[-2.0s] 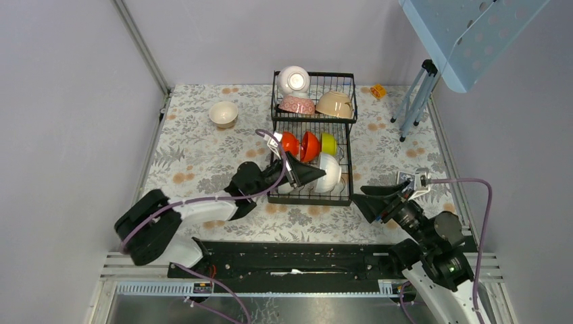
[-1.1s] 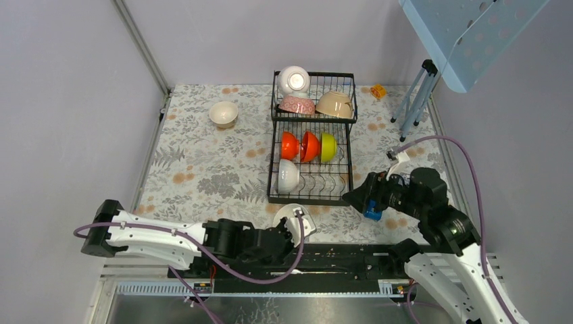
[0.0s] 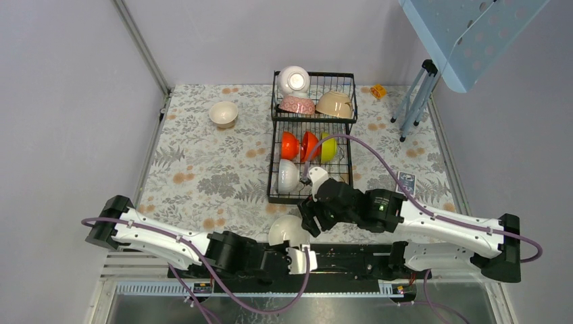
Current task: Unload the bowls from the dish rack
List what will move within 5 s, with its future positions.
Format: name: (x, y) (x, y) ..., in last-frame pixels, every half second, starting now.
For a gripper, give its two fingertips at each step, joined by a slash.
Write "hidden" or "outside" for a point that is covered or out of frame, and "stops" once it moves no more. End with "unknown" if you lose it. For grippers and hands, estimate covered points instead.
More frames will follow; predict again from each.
white bowl: (289, 234) (290, 239) (291, 243) (293, 245) (296, 243) (307, 233) (311, 226) (310, 222) stops
robot's left gripper: (294, 257)/(294, 257) (293, 263)/(293, 263) (295, 268)/(295, 268) (296, 269)/(296, 269) (298, 264)/(298, 269) (282, 228)/(302, 253) (270, 219)/(294, 223) (269, 210)/(292, 203) (284, 213)/(298, 210) (287, 216)/(300, 214) (291, 217)/(293, 217)
robot's right gripper: (303, 225)/(317, 213) (299, 231)/(311, 220) (301, 232)/(308, 226) (301, 234)/(307, 229) (307, 232)/(307, 232) (321, 221)/(321, 221) (328, 215)/(328, 215) stops

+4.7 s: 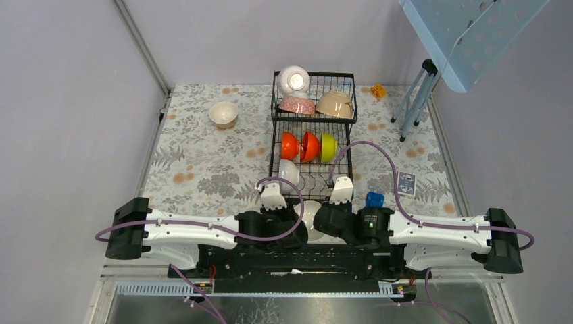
white bowl: (309, 221) (307, 222) (304, 220) (286, 194) (245, 158) (214, 142) (201, 139) stops
robot's left gripper: (288, 216)/(297, 215) (291, 220)/(291, 220) (293, 218)/(293, 218) (277, 195)/(277, 195) (231, 161)/(231, 161) (206, 153)/(206, 153) (193, 156)/(193, 156) (188, 150)/(188, 150) (189, 152)/(189, 152) (186, 158)/(192, 145) (187, 139)/(201, 117)
robot's right gripper: (327, 215)/(327, 215) (325, 215)/(325, 215) (311, 217)/(330, 213) (315, 216)/(338, 207) (310, 227)/(329, 212) (306, 233)/(324, 221) (305, 239)/(323, 227) (305, 241)/(323, 231) (304, 241)/(322, 230) (305, 242)/(323, 231) (308, 223)/(328, 212)

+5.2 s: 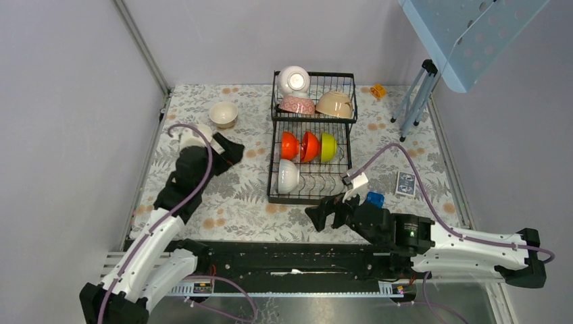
white bowl: (288, 176) (288, 176) (288, 176) (289, 176) (290, 176) (292, 176) (294, 177) (292, 177) (293, 176) (299, 176) (295, 189)
robot's left gripper: (222, 156)/(242, 145) (252, 163)/(270, 161) (270, 179)/(287, 180) (277, 178)/(290, 179) (284, 177)/(294, 178) (289, 179)/(293, 179) (295, 179)/(295, 180) (294, 182)/(295, 182) (296, 176)/(296, 176) (299, 177)/(300, 177) (306, 198)/(307, 198)
robot's right gripper: (306, 209)/(328, 197) (310, 187)/(332, 185) (309, 194)/(326, 193) (309, 197)/(324, 195) (309, 200)/(323, 197) (310, 202)/(323, 198) (311, 203)/(324, 197) (312, 205)/(326, 198) (313, 206)/(327, 198) (319, 202)/(334, 194) (338, 195)/(357, 187)

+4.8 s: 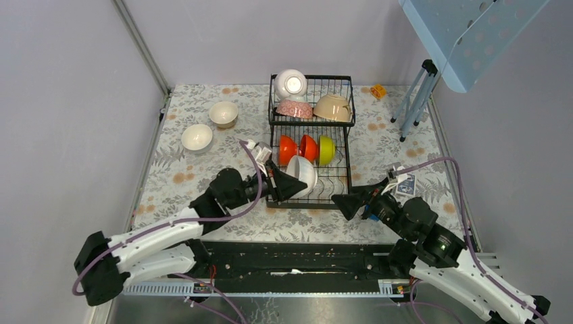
white bowl: (302, 176) (288, 204) (285, 221) (286, 224) (288, 226) (289, 227) (294, 225) (303, 219) (301, 207) stops
robot's left gripper: (307, 183)/(307, 183) (304, 217)/(304, 218) (294, 244)/(295, 244) (293, 247)/(294, 248) (295, 249)/(295, 250) (296, 250)/(296, 250) (293, 232)/(298, 252) (263, 196)/(288, 215) (269, 214)/(291, 210) (274, 206)/(282, 202) (280, 206)/(285, 204)
robot's right gripper: (332, 195)/(349, 188) (329, 192)/(352, 185) (314, 200)/(334, 191) (295, 222)/(314, 206) (299, 224)/(313, 212) (299, 223)/(306, 217) (304, 217)/(305, 216) (318, 209)/(319, 208) (316, 200)/(318, 200) stops

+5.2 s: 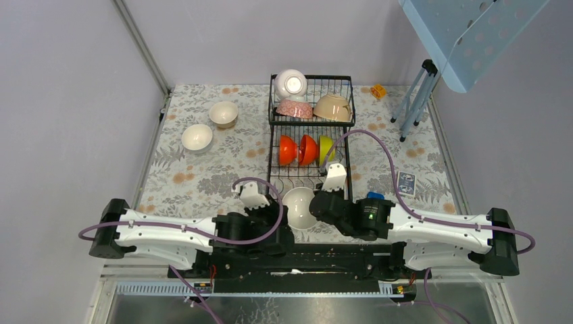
white bowl: (300, 208) (300, 208) (297, 206) (285, 193) (260, 163) (212, 125) (205, 126) (200, 127) (195, 128) (196, 131) (196, 133)
robot's left gripper: (281, 207)/(285, 206) (282, 206)/(286, 205) (283, 206)/(284, 206) (278, 195)/(279, 195) (244, 166)/(244, 166) (199, 137)/(199, 137) (189, 125)/(189, 124) (183, 133)/(183, 133) (185, 140)/(185, 139) (185, 144)/(186, 144) (184, 145)/(186, 144)
robot's right gripper: (316, 201)/(317, 201) (315, 201)/(316, 201) (310, 201)/(316, 199) (297, 203)/(322, 196) (314, 206)/(333, 190) (309, 223)/(327, 206) (308, 230)/(324, 215) stops

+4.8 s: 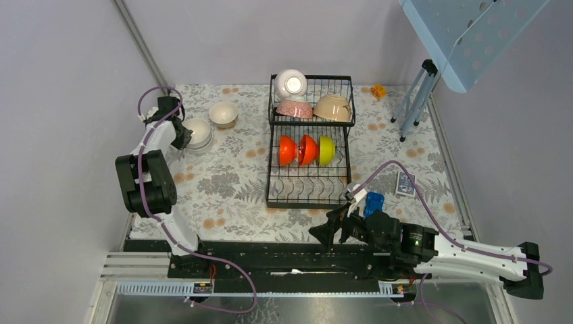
robot's left gripper: (185, 145)/(185, 144) (184, 145)/(187, 142) (182, 148)/(189, 138) (180, 144)/(185, 137) (184, 143)/(184, 143) (187, 141)/(187, 141) (189, 139)/(189, 139) (177, 145)/(187, 131) (177, 147)/(186, 137) (182, 144)/(186, 141) (186, 142)/(186, 142)

